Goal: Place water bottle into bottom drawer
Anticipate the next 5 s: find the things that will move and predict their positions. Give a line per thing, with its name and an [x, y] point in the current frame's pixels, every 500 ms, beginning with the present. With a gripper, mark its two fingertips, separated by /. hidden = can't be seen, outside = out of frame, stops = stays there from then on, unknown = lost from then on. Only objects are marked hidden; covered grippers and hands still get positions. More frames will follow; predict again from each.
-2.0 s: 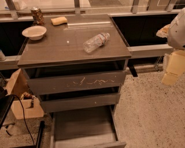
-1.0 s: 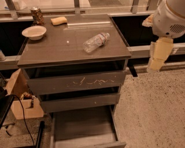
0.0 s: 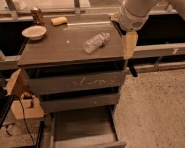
robot gripper with yellow fingers: [127, 58]/[111, 18] [126, 57]/[110, 16] [120, 52]/[102, 11] [113, 47]/[94, 8] [107, 45]/[87, 9] [105, 44]/[83, 12] [105, 44]/[81, 16] [104, 45]/[80, 20] [104, 47]/[79, 24] [104, 49]/[80, 27] [104, 51]/[81, 30]

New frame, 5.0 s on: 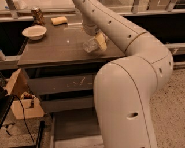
clear plastic water bottle: [96, 42] [96, 42] [96, 42] [95, 42] [95, 42] [96, 41] [101, 40] [112, 44] [115, 45] [120, 47] [127, 52]
robot gripper with yellow fingers: [104, 51]/[81, 30] [103, 51]/[82, 33] [100, 50]/[86, 37] [98, 49]/[87, 38] [97, 48]/[87, 38] [98, 48]/[89, 38] [102, 47]/[93, 35] [113, 51]/[104, 38] [116, 53]/[107, 39] [120, 55]/[112, 41] [127, 60]/[119, 45]

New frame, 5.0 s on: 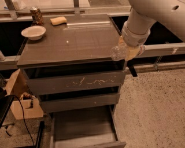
clear plastic water bottle: [127, 52] [123, 61] [119, 70] [115, 78] [115, 80] [114, 91] [113, 101] [110, 108] [108, 111] [107, 112] [105, 113]
robot gripper with yellow fingers: [127, 60]/[119, 45] [122, 69]/[116, 54] [117, 78]/[112, 64] [113, 85]/[108, 71] [114, 88]/[108, 74] [113, 98]/[108, 84] [111, 109]/[107, 95] [108, 115]/[104, 102] [107, 118]/[103, 106] [106, 119]/[102, 107] [104, 120]/[99, 109]

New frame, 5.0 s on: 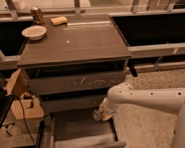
clear plastic water bottle: [105, 113] [103, 115] [102, 116] [102, 118] [101, 119] [101, 122] [100, 126] [99, 128] [98, 129] stops
robot gripper with yellow fingers: [104, 120]/[99, 109] [102, 122]/[98, 110] [101, 123]/[97, 112] [101, 124]/[97, 114] [101, 126]/[97, 115] [99, 129]/[95, 119] [98, 132]/[94, 122] [98, 134]/[94, 124] [98, 135]/[93, 125] [98, 135]/[94, 126] [98, 136]/[94, 127]

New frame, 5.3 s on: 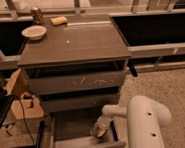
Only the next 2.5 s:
clear plastic water bottle: [99, 131] [99, 131] [98, 132] [90, 136] [89, 135] [89, 133]
robot gripper with yellow fingers: [98, 136]/[94, 127] [98, 137]/[94, 127] [99, 138]/[93, 127] [99, 138]/[93, 128] [99, 138]/[92, 127] [102, 142]/[91, 122]

